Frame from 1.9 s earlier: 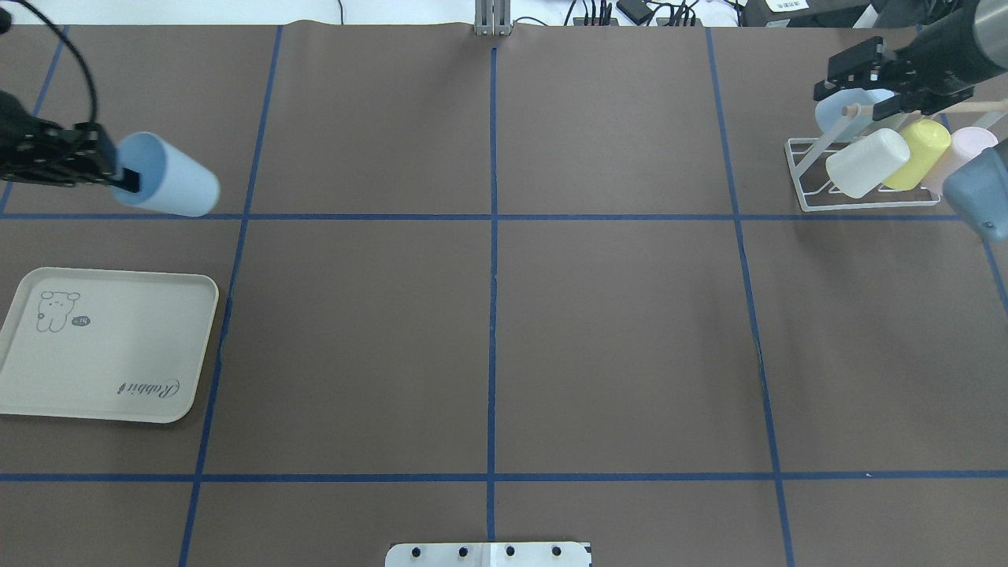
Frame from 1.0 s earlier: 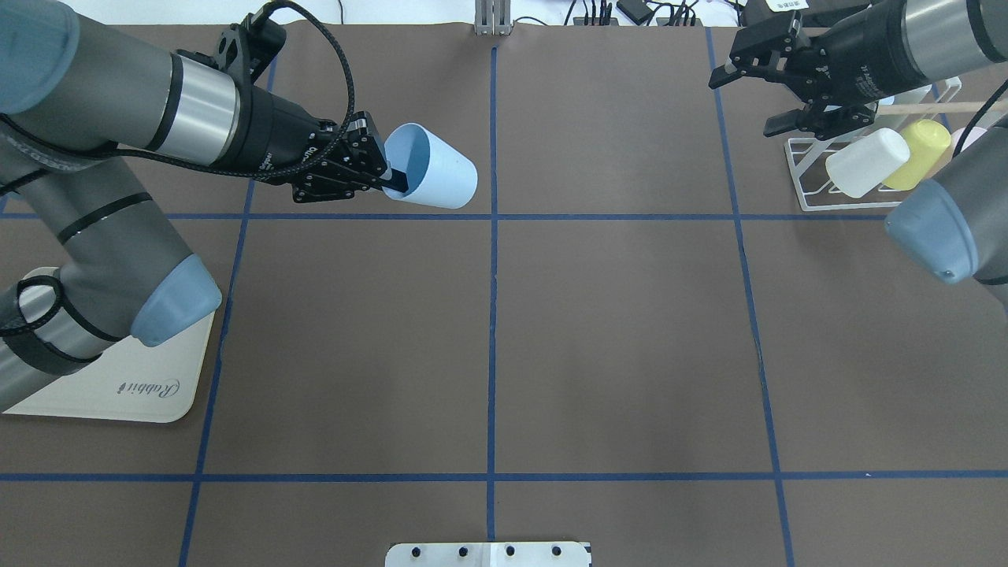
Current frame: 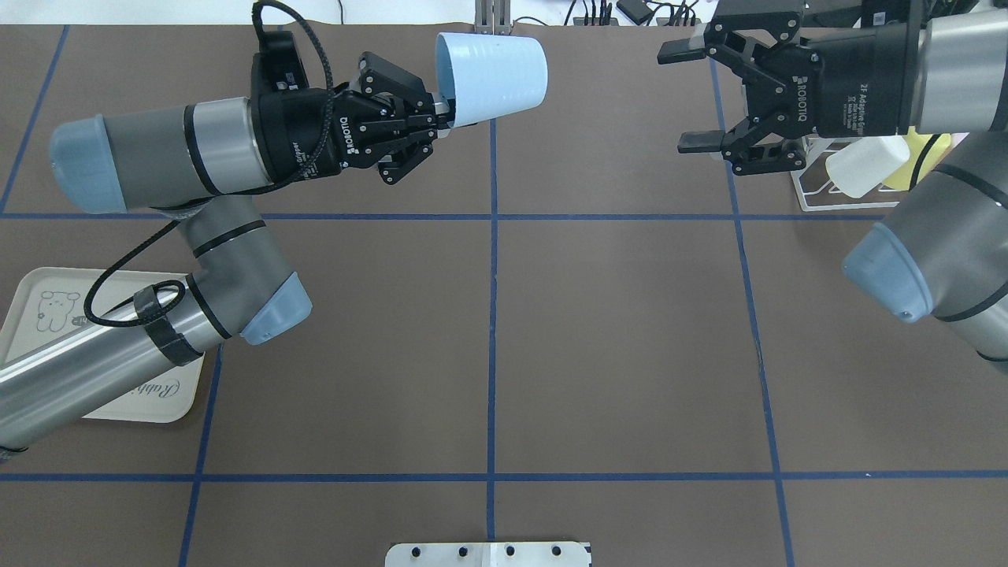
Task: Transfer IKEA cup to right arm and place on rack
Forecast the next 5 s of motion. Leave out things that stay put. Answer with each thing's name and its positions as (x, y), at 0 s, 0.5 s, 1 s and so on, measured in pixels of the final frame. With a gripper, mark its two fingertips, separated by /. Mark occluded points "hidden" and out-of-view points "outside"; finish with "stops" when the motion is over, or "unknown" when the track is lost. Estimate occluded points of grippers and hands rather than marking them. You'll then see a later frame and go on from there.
light blue plastic cup: (490, 77) (491, 48) (502, 46) (519, 66) (535, 84) (544, 95) (547, 96) (547, 96) (547, 96) (567, 81) (674, 56)
robot's left gripper: (476, 108)/(476, 106) (481, 77)/(480, 74) (492, 84)/(491, 81) (508, 106)/(507, 104) (526, 129)/(525, 127) (533, 137)/(533, 135) (537, 139)/(536, 136) (538, 138)/(537, 136) (539, 145)/(536, 128) (530, 153)/(519, 101) (504, 140)/(495, 92)
robot's right gripper: (660, 60)/(679, 140) (628, 47)/(621, 145) (609, 42)/(597, 144) (594, 32)/(583, 136) (592, 20)/(580, 125) (588, 17)/(576, 123) (582, 24)/(571, 129) (574, 28)/(564, 129) (563, 41)/(556, 117) (576, 32)/(569, 107) outside/(669, 46)

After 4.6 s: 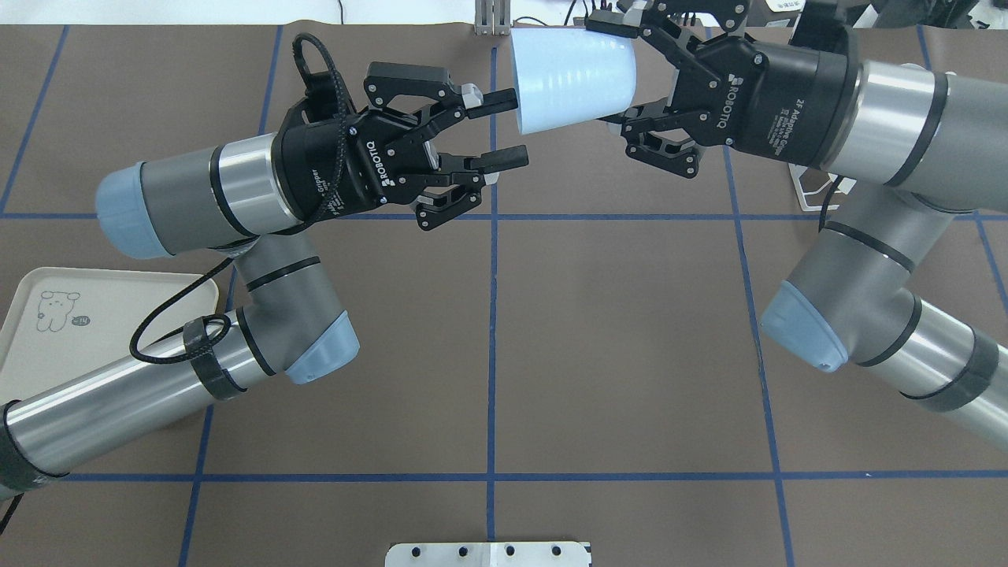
light blue plastic cup: (572, 77) (694, 51) (817, 25) (930, 7) (972, 36) (977, 59) (976, 72) (963, 82) (946, 89) stops
robot's left gripper: (527, 150)/(516, 98) (498, 141)/(488, 94) (479, 150)/(471, 107) (477, 159)/(470, 119) (477, 163)/(472, 124) (479, 165)/(473, 126) (478, 164)/(473, 125) (478, 164)/(472, 125) (471, 157)/(466, 120) (383, 145)/(393, 119) (175, 105)/(205, 96)
robot's right gripper: (586, 25)/(578, 101) outside/(691, 34) outside outside (955, 13)/(997, 11) (961, 35)/(1003, 33) (961, 47)/(1003, 45) (942, 65)/(988, 61) (932, 45)/(991, 39) (984, 29)/outside outside

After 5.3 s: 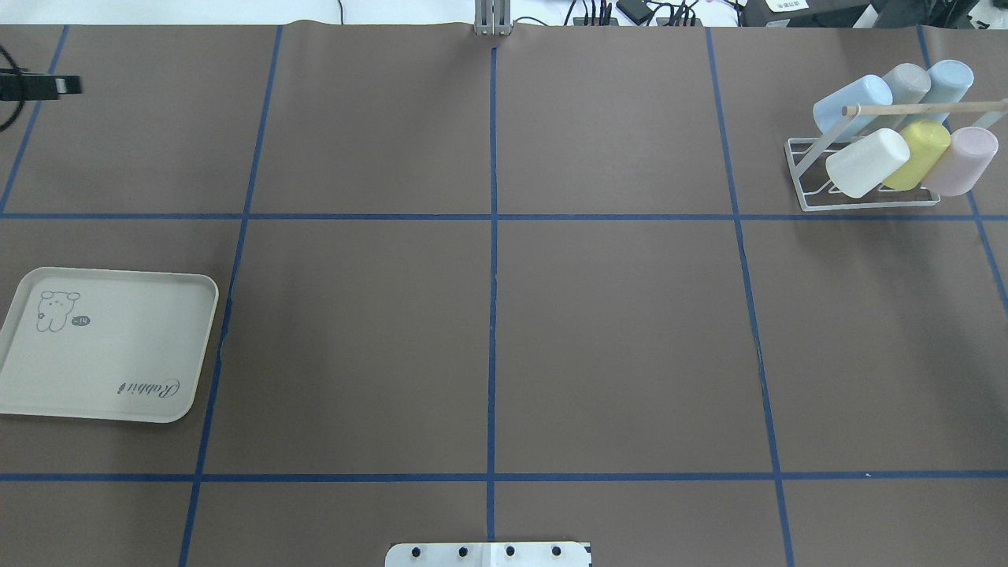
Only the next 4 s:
robot's left gripper: (19, 74)/(68, 84) outside outside outside outside outside outside outside outside

